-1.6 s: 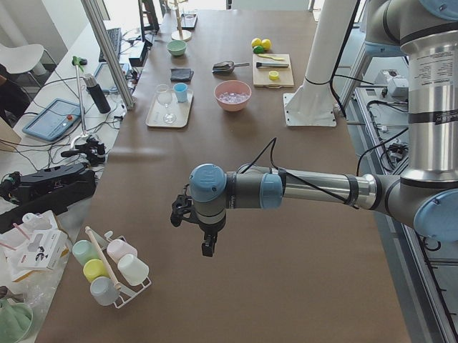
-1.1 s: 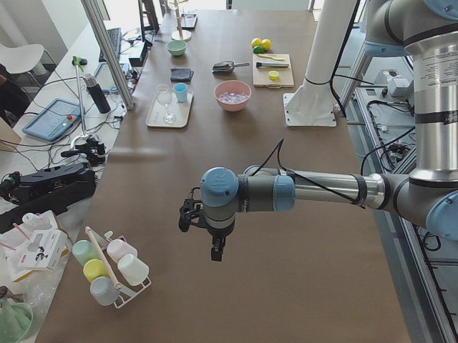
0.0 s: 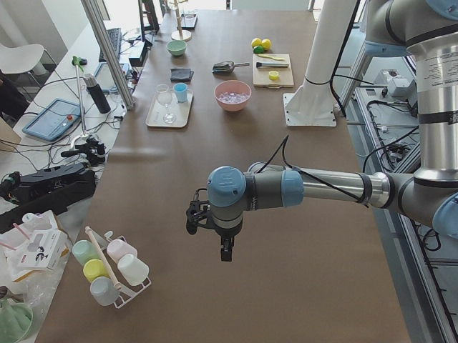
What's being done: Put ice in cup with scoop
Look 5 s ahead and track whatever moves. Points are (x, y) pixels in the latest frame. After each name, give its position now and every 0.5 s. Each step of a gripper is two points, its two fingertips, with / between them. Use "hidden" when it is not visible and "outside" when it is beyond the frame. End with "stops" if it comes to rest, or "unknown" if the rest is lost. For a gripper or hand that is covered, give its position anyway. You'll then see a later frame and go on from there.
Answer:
robot's left gripper: (228, 255)/(230, 227) (227, 253)/(230, 225) (224, 249)/(227, 221) (214, 237)/(219, 210) (207, 217)/(217, 194) (200, 188)/(217, 172) (208, 155)/(228, 147) (221, 129)/(240, 129) (233, 123)/(251, 123) (234, 115)/(252, 117) (229, 112)/(247, 115)
robot's right gripper: (230, 8)/(229, 2) (227, 8)/(227, 2) (227, 16)/(227, 10) (230, 30)/(231, 24) (236, 46)/(237, 39) (243, 61)/(244, 53) (247, 68)/(247, 60) stops

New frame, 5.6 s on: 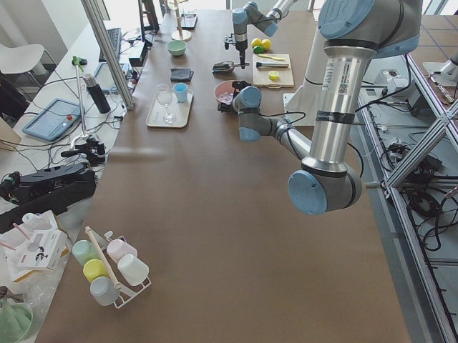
metal scoop: (228, 67) (228, 67) (228, 66) (224, 56) (216, 39) (215, 35) (215, 30) (215, 28) (221, 34) (227, 43) (232, 50)
robot's right gripper: (244, 69)/(244, 62) (244, 69)/(244, 64) (244, 68)/(244, 66) (244, 63)/(243, 61) (235, 42)/(234, 40) (230, 29)/(228, 27) (232, 26)/(231, 24) (232, 21)/(230, 19) (231, 21)/(229, 19) (239, 28)/(236, 27) (247, 35)/(244, 34)

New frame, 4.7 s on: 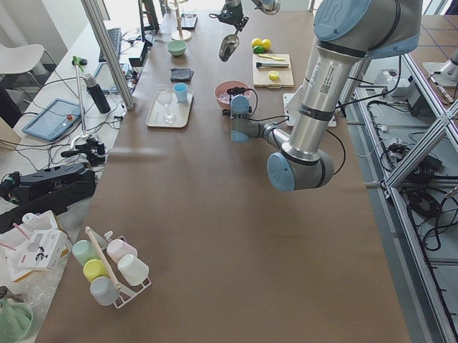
metal scoop: (230, 46) (234, 53) (238, 60) (239, 68) (239, 77) (239, 84) (237, 86) (236, 89) (236, 88) (237, 86) (238, 83)
robot's right gripper: (242, 31)/(239, 30) (249, 37)/(246, 36) (251, 40)/(248, 40) (251, 44)/(248, 43) (253, 47)/(249, 46) (252, 51)/(249, 50) (249, 58)/(246, 57) (249, 63)/(246, 62) (248, 67)/(245, 66) stops

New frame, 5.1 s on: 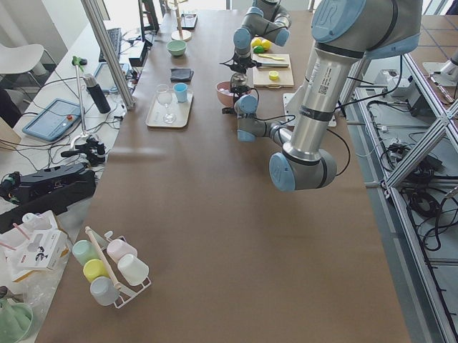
metal scoop: (238, 82) (239, 82) (239, 81) (239, 81) (240, 81) (241, 81) (241, 81) (239, 80) (237, 79) (234, 77) (229, 73)

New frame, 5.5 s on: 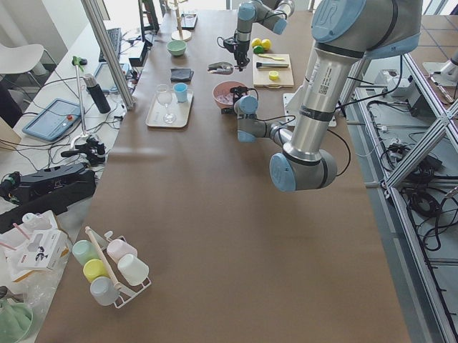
metal scoop: (223, 69) (218, 68) (213, 67) (202, 71) (198, 74) stops
robot's left gripper: (225, 112)/(241, 111) (221, 110)/(237, 110) (222, 111)/(237, 111) (222, 113)/(238, 112) (217, 122)/(234, 119) (214, 139)/(231, 133) (203, 157)/(221, 148) (200, 176)/(216, 164) (203, 190)/(217, 176) (205, 197)/(218, 182) (206, 198)/(218, 182)
robot's right gripper: (242, 71)/(240, 69) (241, 68)/(240, 66) (235, 68)/(234, 66) (223, 70)/(223, 68) (216, 72)/(217, 70) (217, 71)/(218, 70) (216, 68)/(217, 67) (217, 68)/(218, 67) (217, 66)/(218, 66) stops

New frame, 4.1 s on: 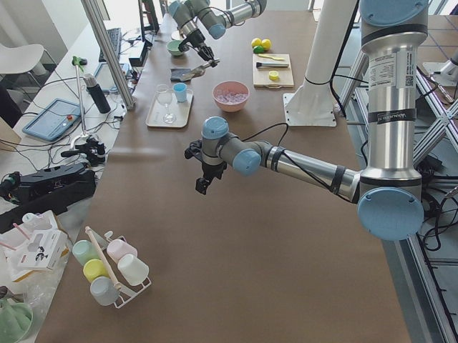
metal scoop: (197, 72) (197, 71) (197, 71) (198, 71) (198, 70) (198, 70) (204, 58) (213, 59) (222, 62) (229, 65) (228, 66)
robot's left gripper: (203, 192)/(218, 178) (205, 197)/(217, 182) (207, 199)/(218, 183) (207, 213)/(215, 192) (210, 237)/(211, 212) (213, 244)/(212, 218) stops
robot's right gripper: (217, 66)/(218, 65) (216, 64)/(217, 64) (217, 64)/(218, 63) (216, 62)/(218, 62) (216, 62)/(218, 62) (217, 62)/(218, 62) (224, 57)/(225, 56) (236, 53)/(236, 52) (246, 62)/(246, 61) (247, 65)/(247, 64) (246, 66)/(246, 64)

